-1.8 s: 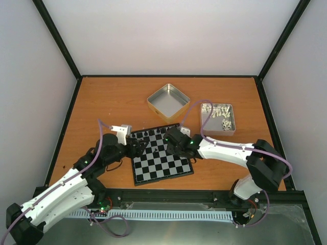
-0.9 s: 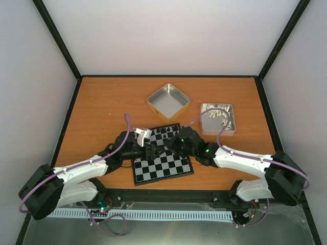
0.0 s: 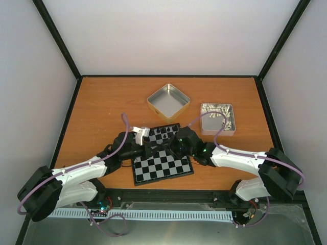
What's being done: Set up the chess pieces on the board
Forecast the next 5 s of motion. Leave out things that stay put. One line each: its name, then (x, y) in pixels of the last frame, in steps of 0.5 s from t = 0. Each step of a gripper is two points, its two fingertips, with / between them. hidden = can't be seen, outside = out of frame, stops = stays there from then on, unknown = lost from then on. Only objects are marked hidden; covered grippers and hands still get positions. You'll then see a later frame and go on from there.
black pawn: (161, 146) (160, 147) (160, 147) hidden hidden hidden hidden hidden (151, 138) hidden hidden
robot's left gripper: (160, 146)/(162, 147) (161, 147)/(162, 148) (161, 148)/(162, 148) (155, 143)/(156, 143) (152, 139)/(153, 139) (151, 139)/(152, 140) (150, 138)/(153, 139) (150, 132)/(156, 134) (128, 121)/(139, 122) (111, 121)/(126, 123) (109, 122)/(123, 124)
robot's right gripper: (161, 144)/(163, 146) (161, 145)/(163, 147) (161, 144)/(163, 147) (167, 141)/(173, 148) (175, 141)/(183, 148) (176, 141)/(184, 148) (177, 141)/(184, 148) (175, 142)/(183, 149) (164, 145)/(172, 149) (158, 146)/(166, 148) (155, 147)/(161, 148)

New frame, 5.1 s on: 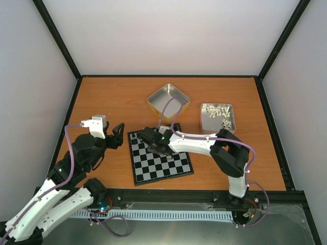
robot's left gripper: (108, 123)/(123, 124) (108, 123)/(123, 124) (109, 123)/(124, 124) (110, 124)/(125, 125) (135, 146)/(147, 147) (148, 155)/(155, 157) (151, 154)/(155, 155) (152, 154)/(152, 154) (152, 150)/(152, 150) (155, 141)/(155, 141) (156, 140)/(156, 140)
robot's right gripper: (154, 146)/(160, 148) (154, 148)/(159, 149) (155, 150)/(159, 150) (156, 150)/(158, 150) (161, 148)/(164, 149) (158, 149)/(160, 151) (152, 151)/(154, 153) (152, 151)/(154, 153) (153, 145)/(160, 151) (167, 134)/(175, 139) (188, 137)/(196, 142)

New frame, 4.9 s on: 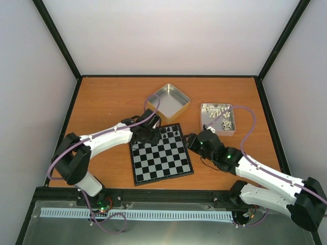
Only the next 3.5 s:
robot's left gripper: (156, 139)/(157, 139) (158, 138)/(158, 138) (158, 137)/(159, 137) (158, 136)/(160, 137) (154, 131)/(162, 132) (123, 119)/(136, 121) (79, 125)/(99, 126) (66, 126)/(88, 127)
robot's right gripper: (184, 137)/(193, 141) (192, 138)/(201, 143) (193, 139)/(203, 144) (193, 139)/(203, 144) (193, 140)/(203, 145) (203, 131)/(218, 133) (229, 120)/(252, 122) (243, 122)/(268, 126)

